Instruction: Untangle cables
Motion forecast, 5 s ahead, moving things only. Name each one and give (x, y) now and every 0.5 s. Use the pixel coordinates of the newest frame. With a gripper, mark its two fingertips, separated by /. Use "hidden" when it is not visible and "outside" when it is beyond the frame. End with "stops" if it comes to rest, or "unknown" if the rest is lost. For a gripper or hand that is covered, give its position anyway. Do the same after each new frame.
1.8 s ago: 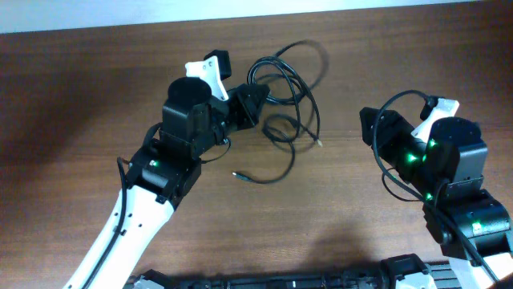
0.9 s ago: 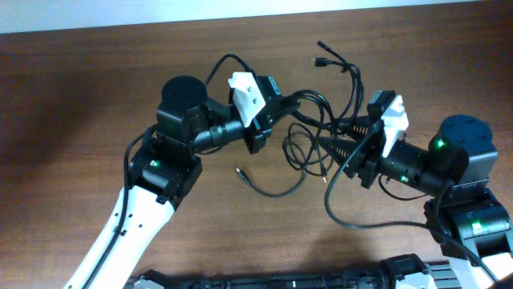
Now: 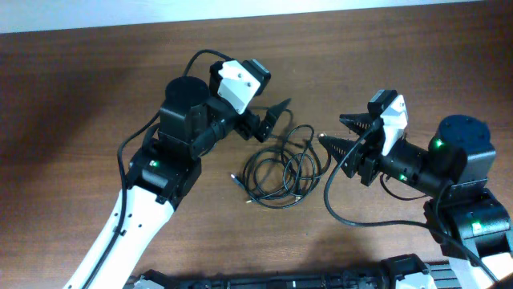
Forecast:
long black cable: (282, 169) (282, 169) (282, 169) (282, 169) (284, 168) (298, 158) (338, 121) (401, 92) hidden hidden hidden
black cable with silver USB plugs: (287, 170) (287, 170) (287, 170) (287, 170) (287, 170) (291, 172) (297, 172) (304, 175) stops
short coiled black cable: (284, 173) (284, 173) (284, 173) (284, 173) (284, 174) (288, 174) (294, 175) (301, 176) stops
robot's left gripper: (251, 66)/(288, 100) (217, 99)/(257, 118) (186, 116)/(228, 123) stops
robot's right gripper: (322, 137)/(340, 118) (311, 136)/(336, 127) (317, 149)/(351, 148) (309, 160)/(327, 159) (314, 168)/(314, 168) (342, 108)/(342, 108) (397, 17)/(398, 17) outside outside outside outside

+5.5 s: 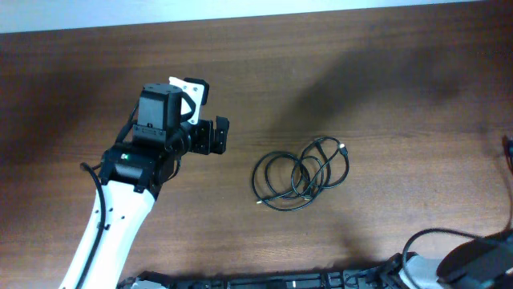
long black cable: (511, 165) (507, 163) (502, 154) (502, 153) (502, 153) (502, 153) (502, 153) (502, 153) (502, 153) (502, 153) hidden
robot's right gripper: outside outside outside (471, 110)/(486, 131) (374, 111)/(397, 120) (324, 138)/(358, 145) (325, 153)/(352, 163) (322, 155)/(343, 165) (314, 159)/(314, 160) (329, 135)/(330, 135) (361, 86)/(361, 86)

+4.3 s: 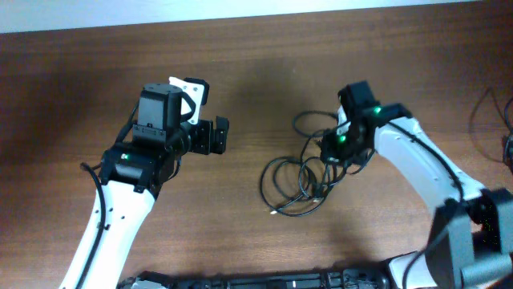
black cable with silver USB plugs: (309, 177) hidden hidden hidden (477, 95) (456, 93) stops
short coiled black cable: (303, 178) (305, 171) (307, 165) (309, 161) stops
robot's right gripper: (324, 159)/(325, 159) (347, 98)/(347, 98) (427, 57)/(427, 57) (502, 29)/(502, 29) outside (467, 69)/(496, 90) (423, 93)/(453, 106) (367, 110)/(396, 115) (323, 140)/(354, 132) (298, 167)/(326, 156) (294, 174)/(323, 163)

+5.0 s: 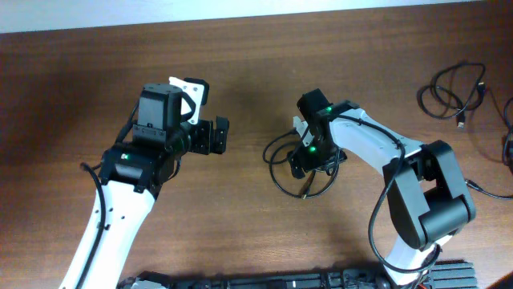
short coiled black cable: (309, 161) (307, 158) (305, 156) (343, 117) (381, 79) (404, 55) stops
robot's right gripper: (294, 174)/(323, 163) (305, 156)/(306, 156) (308, 146)/(308, 146) (382, 39)/(382, 39) (413, 20)/(430, 22) (388, 43)/(426, 46) (337, 70)/(381, 56) (279, 153)/(304, 124) (297, 199)/(324, 177) (325, 187)/(360, 150) (336, 160)/(380, 124)

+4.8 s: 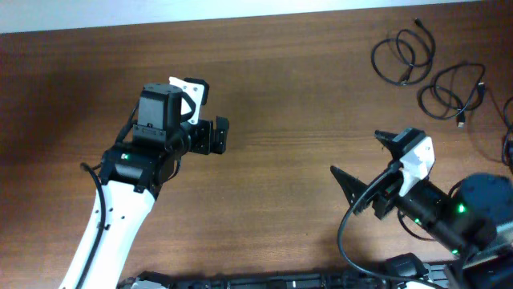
robot's left gripper: (186, 117)/(228, 124) (186, 117)/(228, 124) (186, 117)/(228, 124) (186, 117)/(228, 124) (186, 117)/(228, 124) (186, 117)/(228, 124) (186, 117)/(228, 124) (186, 117)/(228, 124) (186, 123)/(227, 130) (184, 93)/(226, 118) (161, 125)/(209, 144)
robot's right gripper: (333, 165)/(374, 132) (333, 164)/(378, 130) (336, 175)/(383, 148) (327, 175)/(365, 151) (328, 176)/(365, 153) (347, 163)/(388, 151) (358, 158)/(401, 152) stops

